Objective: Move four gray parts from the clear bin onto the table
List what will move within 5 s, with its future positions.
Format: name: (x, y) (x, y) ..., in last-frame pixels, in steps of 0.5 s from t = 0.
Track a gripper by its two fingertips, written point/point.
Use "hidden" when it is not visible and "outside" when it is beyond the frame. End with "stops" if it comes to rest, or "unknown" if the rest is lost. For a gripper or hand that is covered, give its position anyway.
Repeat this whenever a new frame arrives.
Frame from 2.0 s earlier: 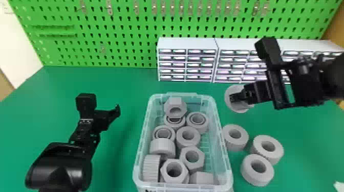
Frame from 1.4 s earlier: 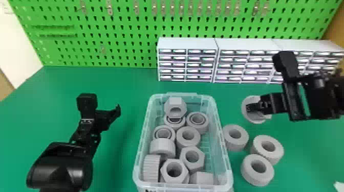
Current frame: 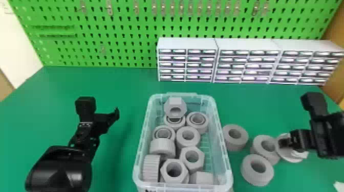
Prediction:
gray flanged hex nut: (292, 148) (299, 162) (297, 168) (285, 169) (279, 171) stops
gray ribbed ring: (257, 170) (257, 170) (257, 170) (254, 170) (247, 168) (244, 167) stops
robot's left gripper: (93, 108)/(117, 109) (93, 109)/(118, 110) (95, 109)/(119, 110) (96, 109)/(120, 110) (96, 109)/(120, 110) (96, 109)/(120, 110) (96, 109)/(120, 110) (98, 109)/(122, 110) (99, 110)/(123, 111) (102, 112)/(126, 113) (105, 113)/(129, 114)
robot's right gripper: (282, 145)/(286, 145) (289, 159)/(294, 160) (287, 165)/(292, 166) (273, 167)/(278, 167) (264, 165)/(277, 166) (260, 162)/(282, 163) (253, 150)/(274, 150) (247, 126)/(267, 126) (247, 119)/(267, 120) (265, 82)/(287, 80) (271, 80)/(296, 77)

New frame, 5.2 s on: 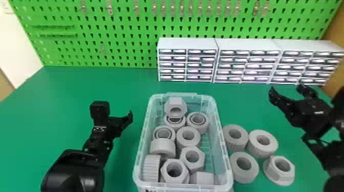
robot's left gripper: (108, 111)/(131, 112) (115, 96)/(139, 98) (117, 89)/(143, 91) (119, 86)/(145, 89) (115, 82)/(141, 85) (108, 87)/(134, 89) stops
robot's right gripper: (274, 86)/(299, 83) (278, 96)/(302, 94) (271, 101)/(295, 98) (272, 96)/(296, 92) (271, 94)/(295, 90) (275, 93)/(299, 89) (276, 93)/(301, 90) (275, 93)/(300, 89) (274, 93)/(298, 89) stops

